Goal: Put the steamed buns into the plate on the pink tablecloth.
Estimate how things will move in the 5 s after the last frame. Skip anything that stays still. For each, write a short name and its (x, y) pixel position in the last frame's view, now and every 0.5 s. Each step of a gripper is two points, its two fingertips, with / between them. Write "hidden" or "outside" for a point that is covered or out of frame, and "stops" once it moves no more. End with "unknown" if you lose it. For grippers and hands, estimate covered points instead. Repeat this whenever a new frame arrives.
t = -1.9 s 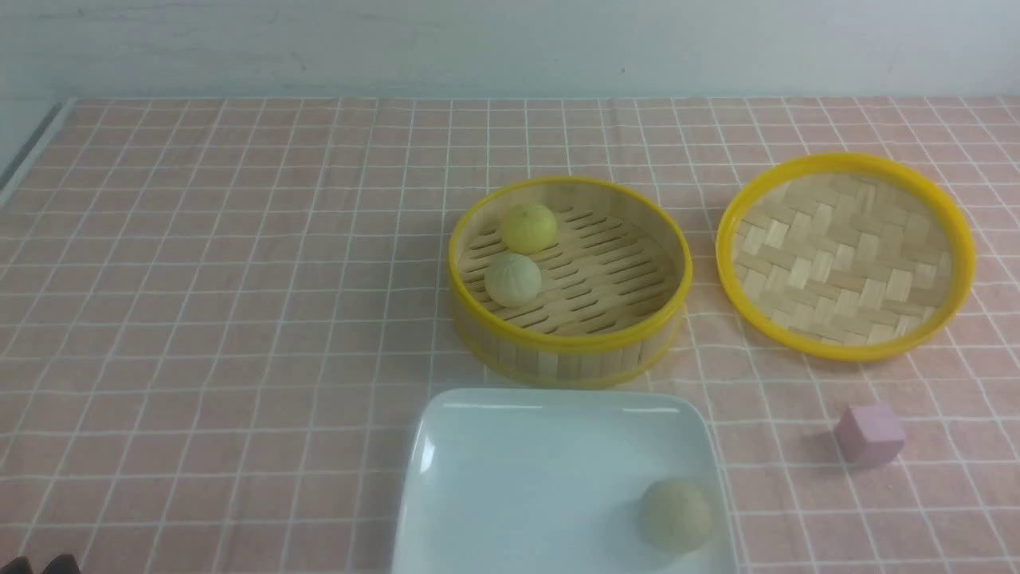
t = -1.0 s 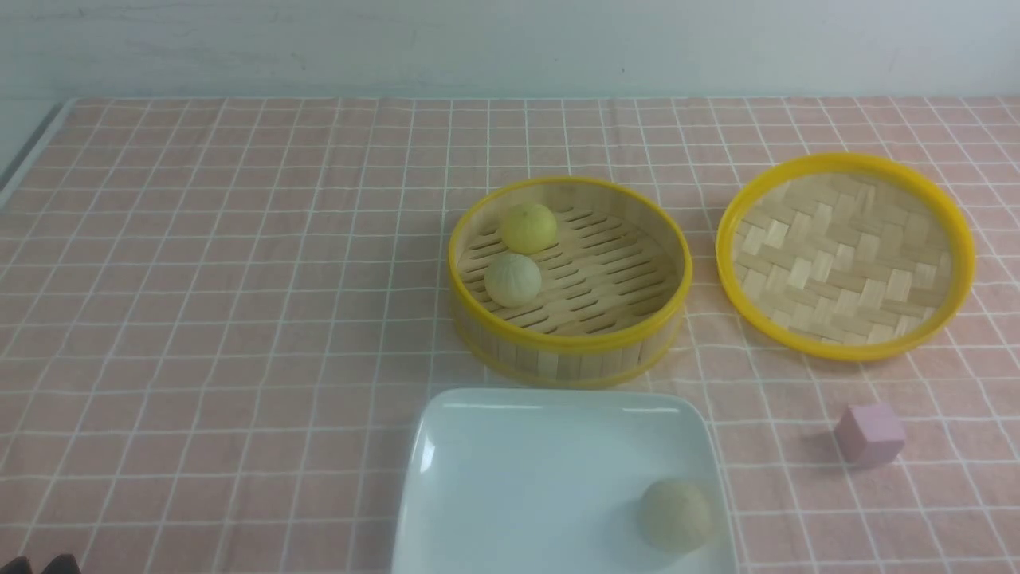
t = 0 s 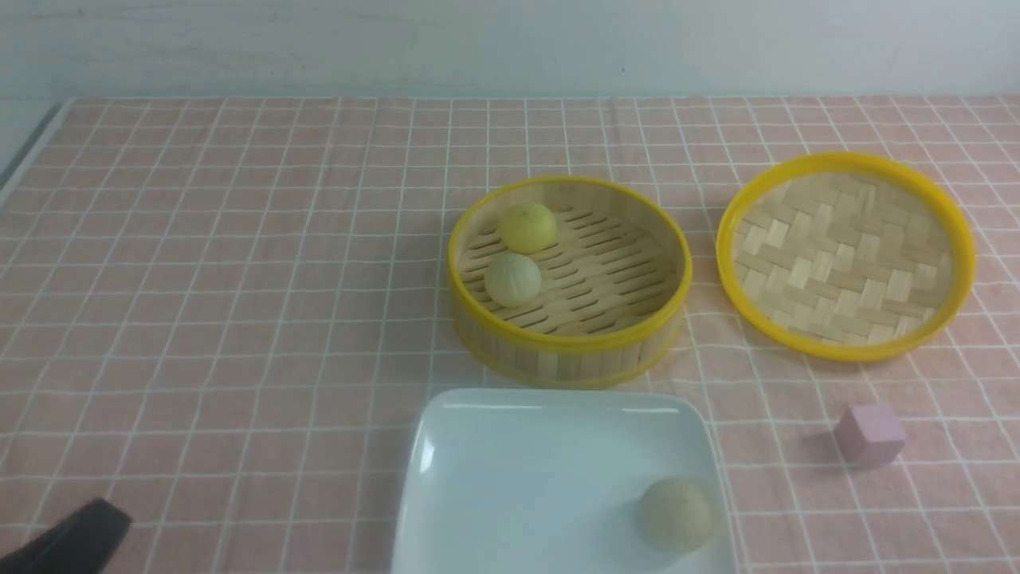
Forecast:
pale white steamed bun: (513, 279) (513, 279) (513, 279) (513, 279) (501, 248) (492, 272) (512, 387) (533, 470) (524, 475) stops
robot's left gripper: (89, 532)/(98, 517) (80, 540)/(80, 540) (432, 355)/(437, 355) (490, 218)/(527, 221) (509, 260)/(514, 261) (468, 65)/(471, 66) (543, 420)/(552, 423) (519, 386)/(570, 398) (520, 180)/(556, 181) (520, 237)/(561, 238) (498, 138)/(502, 138)

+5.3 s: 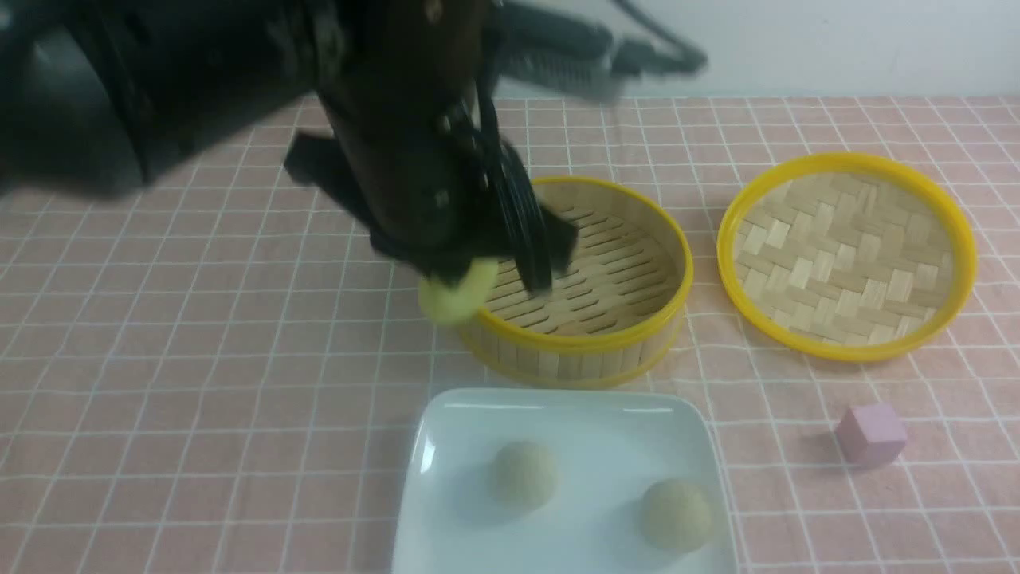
yellow steamed bun: (457, 285) (606, 446) (593, 443) (606, 450) stops
robot's left gripper: (451, 278)/(455, 279) (610, 434)/(614, 435) (577, 436)/(626, 441) (545, 346)/(553, 349) (536, 501)/(536, 501) (456, 481)/(459, 483) (132, 485)/(137, 487) (20, 561)/(27, 560) outside stops

